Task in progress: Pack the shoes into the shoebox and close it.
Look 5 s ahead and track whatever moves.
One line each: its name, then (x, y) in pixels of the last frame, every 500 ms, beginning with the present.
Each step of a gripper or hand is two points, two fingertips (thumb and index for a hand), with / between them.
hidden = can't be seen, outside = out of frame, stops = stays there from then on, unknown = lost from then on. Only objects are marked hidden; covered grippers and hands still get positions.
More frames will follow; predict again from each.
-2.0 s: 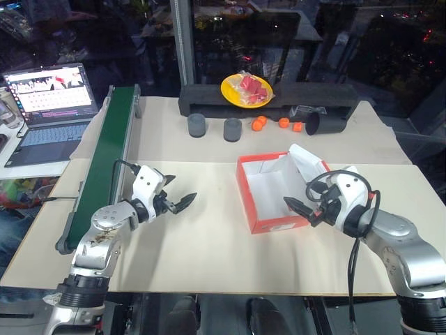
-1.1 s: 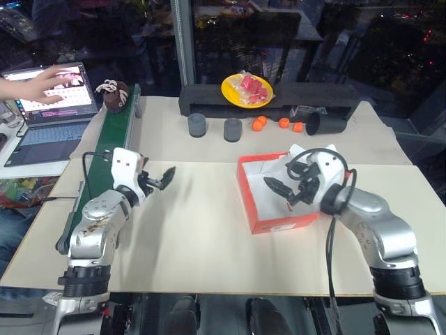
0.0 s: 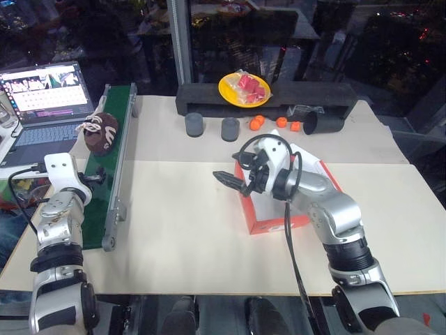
brown shoe with white laces: (100, 133) (95, 155) (148, 137) (212, 110) (253, 91) (271, 89) (294, 128) (294, 187) (293, 191) (290, 192) (289, 193)
brown shoe with white laces: hidden hidden hidden hidden hidden hidden hidden hidden hidden (15, 78) (92, 88)
left gripper: (102, 168)/(61, 165) (107, 170)/(75, 163) (159, 153)/(133, 144) (224, 130)/(202, 118) (265, 115)/(243, 101) (247, 127)/(221, 113) (218, 149)/(194, 135) (224, 158)/(200, 143) (223, 158)/(199, 142) (195, 153)/(168, 143) (154, 150)/(116, 146)
right gripper: (213, 172)/(232, 155) (223, 174)/(244, 159) (242, 139)/(253, 137) (264, 94)/(263, 109) (279, 70)/(273, 87) (294, 71)/(291, 81) (306, 106)/(306, 110) (290, 167)/(295, 161) (278, 173)/(283, 167) (249, 153)/(265, 140) (228, 167)/(246, 151)
human hand on the left: outside outside outside outside outside outside outside outside outside (8, 78)/(26, 63) (54, 59)/(67, 47)

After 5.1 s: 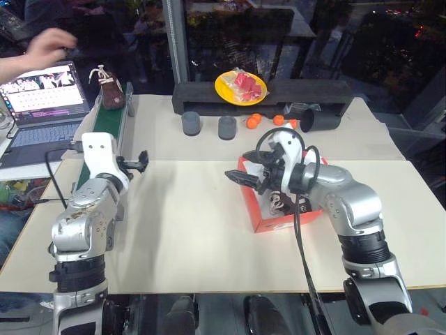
brown shoe with white laces: (111, 91) (111, 106) (105, 125) (100, 144) (102, 153) (157, 121) (218, 97) (249, 91) (248, 83) (259, 78) (262, 71)
left gripper: (146, 150)/(105, 147) (105, 153)/(59, 150) (107, 157)/(65, 152) (110, 161)/(75, 154) (109, 162)/(87, 155) (161, 133)/(145, 125) (219, 108)/(205, 100) (248, 100)/(234, 94) (244, 92)/(231, 87) (254, 87)/(240, 81) (255, 80)/(241, 75)
right gripper: (224, 172)/(242, 155) (211, 174)/(227, 153) (205, 174)/(220, 150) (208, 171)/(222, 147) (211, 171)/(226, 148) (238, 108)/(242, 115) (257, 66)/(254, 90) (265, 63)/(261, 87) (286, 57)/(282, 85) (275, 66)/(272, 94) (278, 81)/(274, 104)

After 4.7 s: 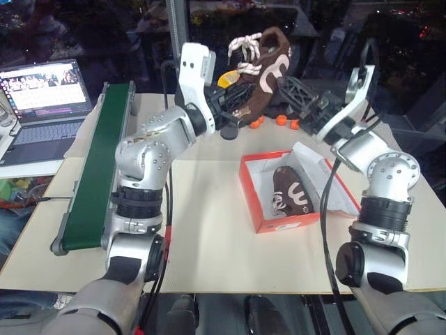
brown shoe with white laces: (262, 76) (263, 68) (256, 60) (268, 62) (279, 60) (284, 132) (285, 173) (279, 174) (274, 177) (271, 191) (267, 198)
left gripper: (256, 84)/(242, 79) (255, 77)/(241, 73) (248, 70)/(236, 66) (262, 74)/(243, 68) (277, 75)/(245, 68) (238, 115)/(211, 99) (222, 133)/(198, 114) (223, 138)/(198, 119) (223, 141)/(198, 122) (223, 145)/(199, 125) (226, 148)/(202, 128)
right gripper: (278, 79)/(274, 103) (278, 83)/(274, 105) (286, 66)/(283, 95) (280, 67)/(278, 87) (277, 64)/(277, 76) (284, 132)/(287, 131) (285, 170)/(290, 165) (280, 170)/(284, 165) (273, 171)/(278, 166) (268, 183)/(272, 177) (260, 190)/(265, 182)

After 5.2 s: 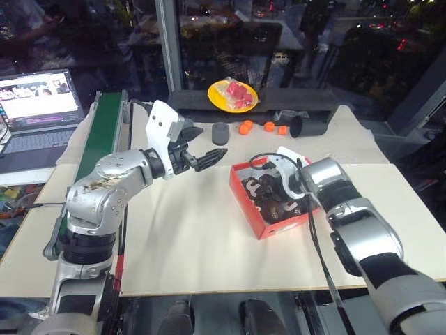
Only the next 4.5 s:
brown shoe with white laces: (285, 198) (287, 196) (291, 196) (292, 196) (288, 193) (289, 192) (289, 183) (289, 181) (289, 181) hidden
brown shoe with white laces: (264, 200) (266, 198) (270, 199) (270, 199) (266, 197) (268, 196) (272, 190) hidden hidden hidden
red shoebox with hinged lid: (279, 197) (282, 195) (286, 195) (287, 194) (282, 193) (284, 191) (283, 180) (278, 184) stops
left gripper: (228, 149)/(203, 129) (231, 150)/(207, 130) (238, 174)/(222, 148) (237, 185)/(227, 159) (232, 186)/(223, 159) (222, 182)/(211, 156) (225, 180)/(213, 154) (226, 180)/(215, 154) (226, 181)/(213, 156) (228, 183)/(213, 159)
right gripper: (256, 193)/(262, 183) (249, 188)/(263, 174) (290, 165)/(301, 161) (358, 185)/(374, 184) (338, 225)/(348, 225) (330, 206)/(341, 204) (337, 183)/(347, 184) (308, 176)/(320, 178) (277, 190)/(291, 179) (295, 180)/(313, 174)

